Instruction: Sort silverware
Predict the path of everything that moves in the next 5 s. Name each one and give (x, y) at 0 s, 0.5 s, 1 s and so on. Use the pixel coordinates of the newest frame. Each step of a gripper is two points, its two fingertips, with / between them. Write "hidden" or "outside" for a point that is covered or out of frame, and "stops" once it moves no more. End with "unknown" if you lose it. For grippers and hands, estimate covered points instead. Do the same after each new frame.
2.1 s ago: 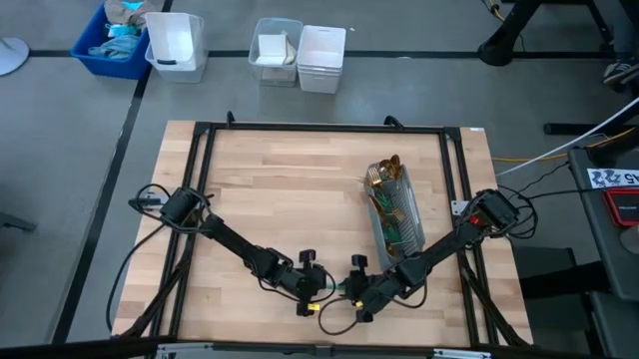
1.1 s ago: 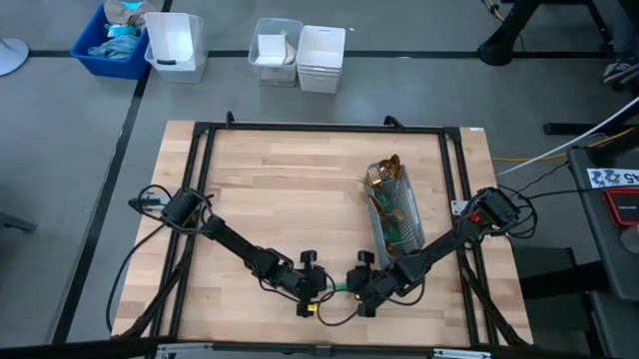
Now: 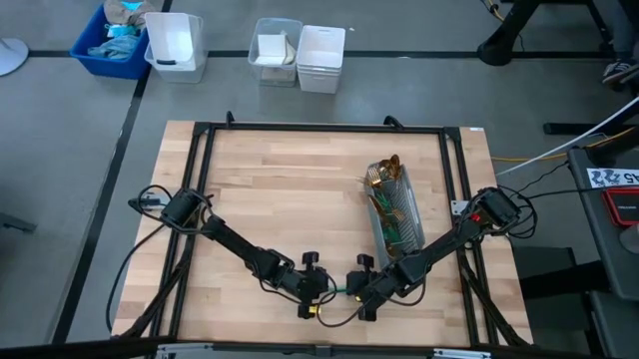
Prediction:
robot's right gripper: (350, 294)/(350, 290) (349, 294)/(349, 290) (349, 294)/(349, 290) (349, 294)/(349, 290) (347, 296)/(347, 292) (347, 298)/(347, 292) (349, 307)/(349, 294) (350, 302)/(351, 289) (350, 299)/(351, 289) (351, 298)/(352, 288) (365, 287)/(366, 277)

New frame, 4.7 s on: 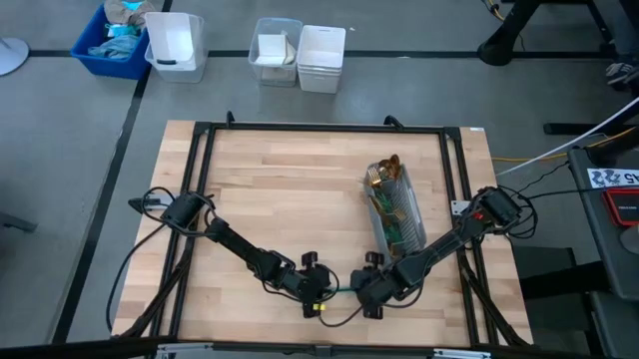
robot's left gripper: (331, 283)/(331, 290) (331, 283)/(331, 290) (331, 283)/(331, 290) (331, 283)/(331, 290) (331, 283)/(331, 290) (330, 286)/(329, 292) (327, 288)/(326, 293) (325, 294)/(325, 294) stops
robot's right gripper: (359, 293)/(360, 283) (364, 287)/(364, 277) (357, 286)/(358, 275) (356, 289)/(357, 279) (357, 289)/(357, 284) (356, 291)/(356, 287) (352, 302)/(352, 298) (352, 302)/(351, 297) (352, 302)/(351, 297) (360, 300)/(360, 295) (366, 307)/(366, 301)

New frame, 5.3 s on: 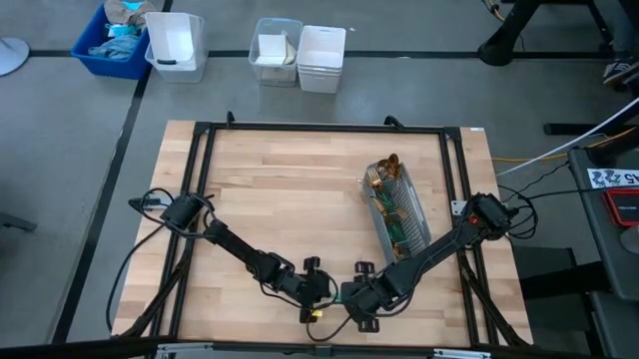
robot's left gripper: (327, 295)/(327, 296) (327, 295)/(327, 296) (328, 296)/(328, 297) (329, 299)/(329, 299) (328, 303)/(328, 304) (328, 303)/(328, 303) (328, 302)/(328, 304) (329, 298)/(327, 308) (327, 304)/(324, 313) (322, 306)/(318, 315) (322, 301)/(320, 310)
robot's right gripper: (355, 307)/(354, 294) (349, 305)/(349, 290) (350, 303)/(350, 296) (351, 303)/(351, 297) (351, 302)/(351, 296) (351, 304)/(351, 298) (353, 306)/(353, 300) (351, 310)/(351, 304) (351, 311)/(351, 305) (351, 312)/(351, 306) (348, 319)/(348, 314)

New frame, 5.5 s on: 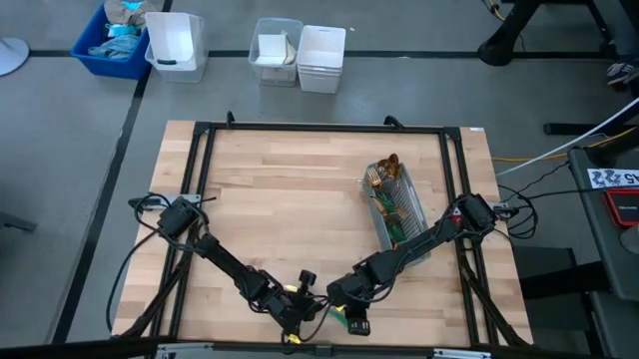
green-handled gold utensil: (318, 305) (321, 301) (322, 300) (323, 300) (323, 300) (324, 300) (326, 299) stops
robot's right gripper: (348, 323)/(348, 317) (345, 320)/(345, 312) (352, 311)/(352, 301) (354, 314)/(354, 304) (354, 317)/(355, 307) (356, 321)/(357, 311) (351, 315)/(353, 305) (356, 307)/(358, 297) (358, 299)/(359, 289) (359, 302)/(360, 293) (360, 303)/(360, 300)

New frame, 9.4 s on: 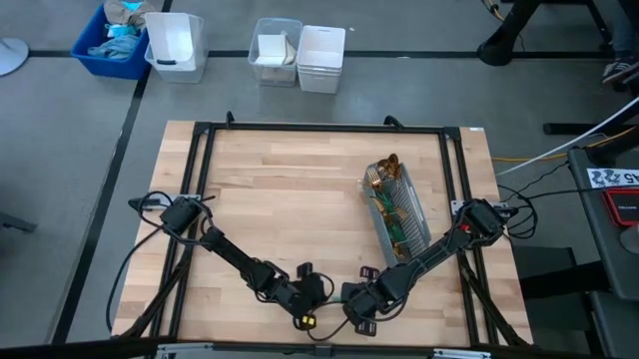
robot's left gripper: (327, 300)/(327, 300) (326, 302)/(326, 302) (326, 302)/(326, 302) (326, 301)/(326, 302) (326, 302)/(326, 302) (326, 302)/(326, 302) (327, 301)/(327, 302) (330, 295)/(330, 296) (335, 302)/(335, 302) (339, 295)/(338, 302) (337, 292)/(336, 298)
robot's right gripper: (358, 308)/(359, 301) (361, 312)/(362, 305) (375, 300)/(375, 292) (413, 298)/(414, 290) (377, 324)/(377, 316) (365, 313)/(365, 307) (361, 308)/(361, 301) (358, 310)/(358, 303) stops

